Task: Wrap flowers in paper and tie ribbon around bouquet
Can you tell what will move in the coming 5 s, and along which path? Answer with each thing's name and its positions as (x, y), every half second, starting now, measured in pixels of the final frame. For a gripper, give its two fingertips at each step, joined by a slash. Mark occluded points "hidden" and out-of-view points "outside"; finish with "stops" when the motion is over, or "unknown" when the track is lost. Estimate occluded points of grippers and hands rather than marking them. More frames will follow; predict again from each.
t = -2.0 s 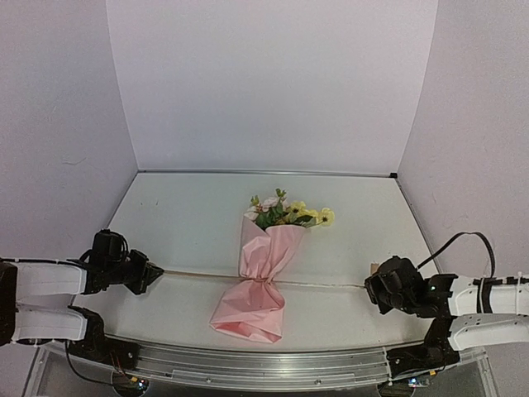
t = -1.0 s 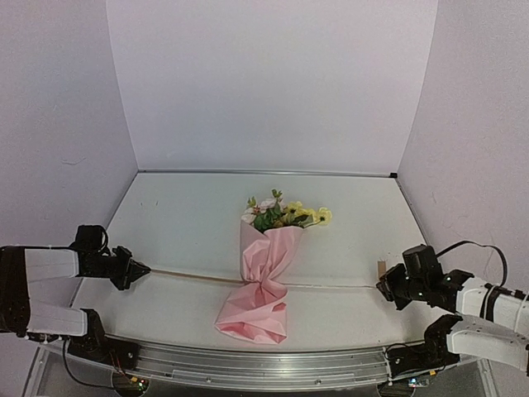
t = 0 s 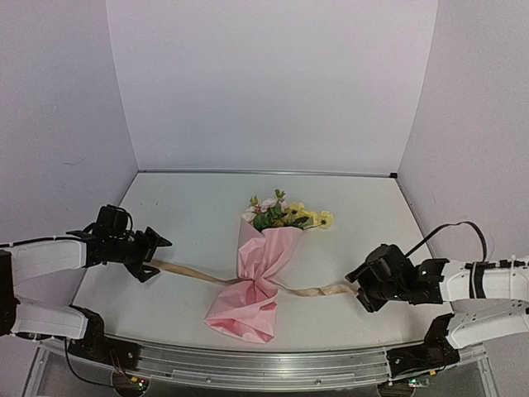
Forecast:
tan ribbon: (256, 280) (256, 280) (256, 280) (257, 278) (258, 280) (262, 285) (269, 286) stops
left gripper: (172, 244)/(160, 271) (206, 257)/(196, 283) (218, 267)/(212, 280) (217, 268)/(215, 271) (214, 272)/(212, 275) (215, 283)/(214, 286) (222, 289)/(220, 291) (225, 288)/(224, 290) (233, 285)/(231, 288) stops
right gripper: (345, 277)/(358, 298) (302, 275)/(311, 296) (282, 276)/(288, 296) (287, 278)/(290, 288) (296, 282)/(297, 284) (292, 267)/(294, 273) (255, 255)/(258, 266) (276, 289)/(278, 302) (286, 293)/(286, 301) (270, 300)/(271, 309) (250, 310)/(253, 322)

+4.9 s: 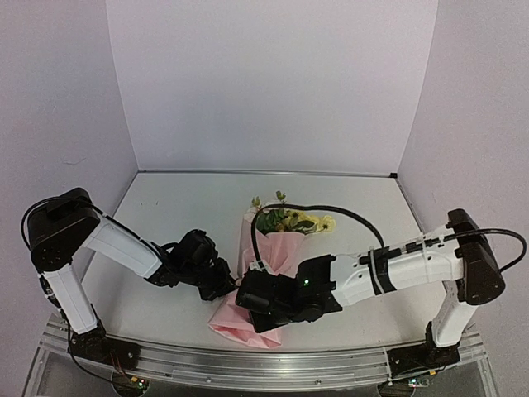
left gripper: (236, 285)/(235, 288) (240, 287)/(238, 289) (238, 287)/(237, 289) (236, 284)/(234, 286) (226, 259)/(225, 262) (232, 255)/(231, 258) (239, 252)/(237, 256) (239, 253)/(237, 256) (243, 254)/(241, 258) (249, 256)/(247, 259) (255, 258)/(253, 261)
right gripper: (248, 309)/(250, 320) (259, 318)/(264, 330) (274, 287)/(279, 299) (271, 295)/(276, 309) (272, 286)/(278, 299) (241, 264)/(249, 279) (224, 270)/(235, 286) (233, 269)/(241, 284) (242, 271)/(247, 283) (250, 274)/(253, 282) (258, 277)/(260, 281)

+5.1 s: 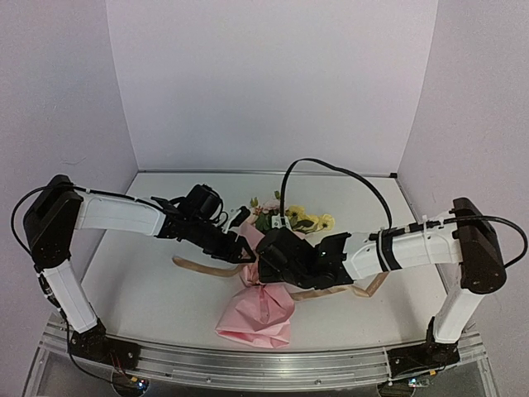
tan ribbon: (279, 284) (281, 283) (282, 281) (281, 280) (281, 280) (281, 280) (282, 281) (271, 270) (264, 269) (263, 271) (262, 273)
left gripper: (255, 258)/(254, 261) (254, 259)/(253, 263) (260, 257)/(258, 261) (272, 255)/(270, 258) (271, 256)/(269, 260) (271, 257)/(270, 261) (272, 258)/(270, 262) (274, 260)/(272, 264) stops
right gripper: (260, 277)/(260, 281) (260, 276)/(261, 280) (269, 271)/(270, 276) (292, 263)/(293, 272) (340, 280)/(340, 289) (349, 281)/(348, 291) (342, 285)/(341, 293) (313, 232)/(313, 236) (284, 215)/(285, 218) (275, 220)/(276, 224) (270, 228)/(271, 232)

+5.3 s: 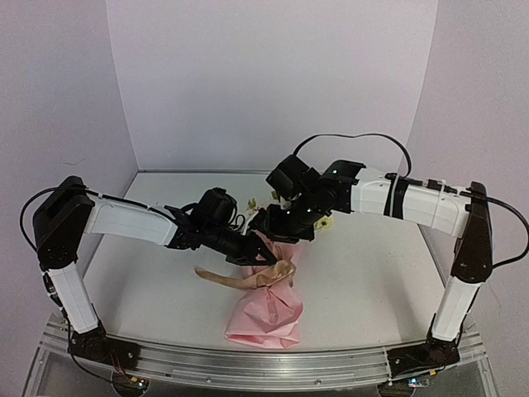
left gripper: (277, 261)/(275, 265) (272, 257)/(270, 260) (266, 253)/(265, 256) (264, 252)/(262, 256) (266, 260)/(264, 264) (268, 267)/(265, 271) stops
right gripper: (266, 233)/(268, 237) (264, 246)/(266, 250) (261, 259)/(263, 263) (264, 266)/(267, 270) (279, 259)/(282, 266) (290, 257)/(293, 265) (279, 276)/(285, 288) (282, 280)/(287, 291) (281, 286)/(283, 297) (280, 289)/(282, 300) (278, 292)/(281, 302)

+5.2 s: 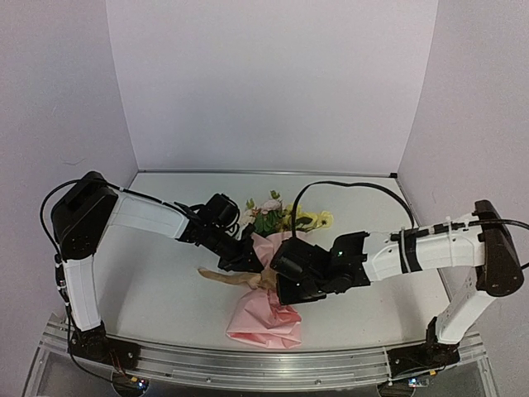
left gripper: (264, 269)/(262, 272) (264, 269)/(262, 272) (264, 269)/(261, 272) (263, 269)/(260, 272) (262, 265)/(260, 269) (264, 256)/(261, 260) (267, 235)/(263, 239) (271, 237)/(269, 241) (271, 240)/(269, 243) (267, 237)/(265, 241) (266, 237)/(264, 240)
right gripper: (278, 294)/(280, 304) (291, 282)/(299, 292) (302, 272)/(316, 281) (299, 275)/(305, 282) (300, 258)/(303, 262) (289, 237)/(291, 240) (272, 219)/(275, 223) (266, 219)/(271, 227) (274, 232)/(282, 243) (293, 266)/(304, 273) (291, 286)/(297, 291)

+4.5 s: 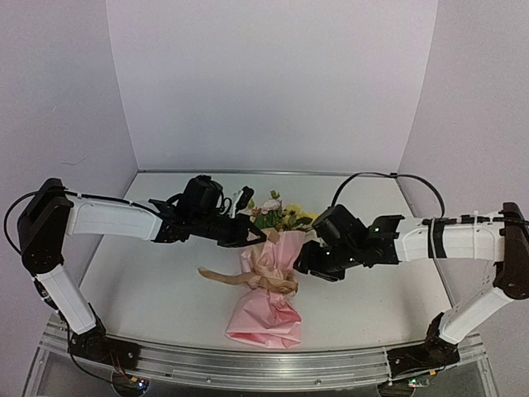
left gripper: (267, 237)/(265, 241) (266, 237)/(264, 240) (264, 237)/(262, 240) (260, 239)/(258, 242) (261, 253)/(260, 257) (280, 284)/(277, 288) (291, 289)/(287, 292) (274, 258)/(270, 263) (257, 239)/(255, 243) (259, 248)/(256, 251) (258, 247)/(256, 250)
right gripper: (293, 266)/(304, 273) (291, 286)/(297, 291) (288, 279)/(291, 283) (276, 259)/(279, 262) (261, 247)/(264, 249) (255, 245)/(257, 248) (255, 245)/(257, 247) (255, 245)/(257, 247) (254, 246)/(257, 249) stops

